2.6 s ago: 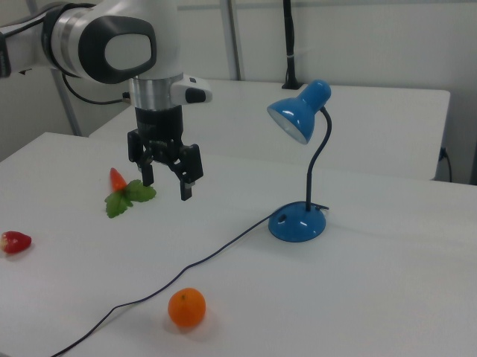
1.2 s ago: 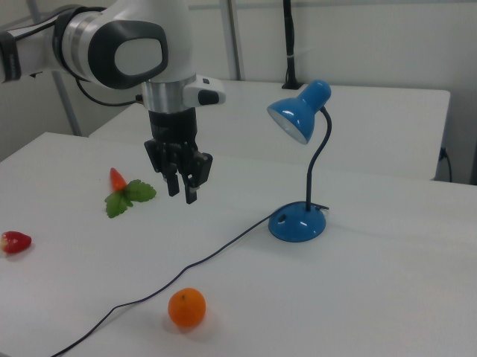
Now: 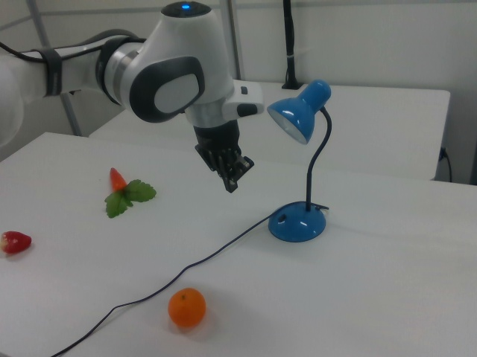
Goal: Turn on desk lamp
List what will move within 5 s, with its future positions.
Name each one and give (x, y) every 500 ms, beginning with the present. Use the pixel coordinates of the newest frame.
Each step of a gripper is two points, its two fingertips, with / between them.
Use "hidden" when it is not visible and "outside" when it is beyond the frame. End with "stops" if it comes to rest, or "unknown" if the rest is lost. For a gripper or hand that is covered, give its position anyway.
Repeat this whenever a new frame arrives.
gripper: (233, 189)/(232, 188) (244, 191)/(243, 191) (250, 190)/(250, 190) (255, 193)/(255, 192) (262, 191)/(261, 191) (266, 196)/(265, 195) (268, 205)/(267, 205) (268, 209)/(268, 209) (274, 208)/(273, 208) (278, 209)/(278, 209) (284, 214)/(284, 214)

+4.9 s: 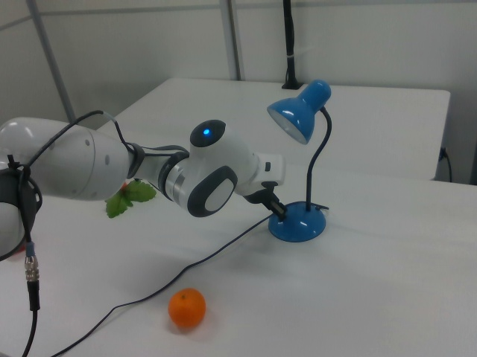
gripper: (283, 214)/(283, 214) (284, 214)/(284, 214) (286, 213)/(286, 212) (287, 211)/(287, 211) (289, 210)/(289, 210) (285, 200)/(285, 200) (266, 200)/(266, 200) (240, 200)/(240, 200) (204, 197)/(197, 194) (189, 191)/(154, 179) (184, 189)/(148, 178)

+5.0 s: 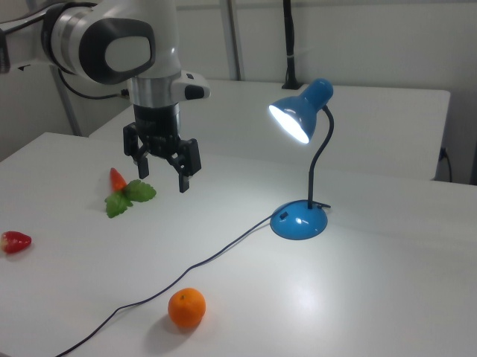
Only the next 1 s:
gripper: (184, 189)/(148, 177) (195, 195)/(159, 182) (195, 195)/(159, 182)

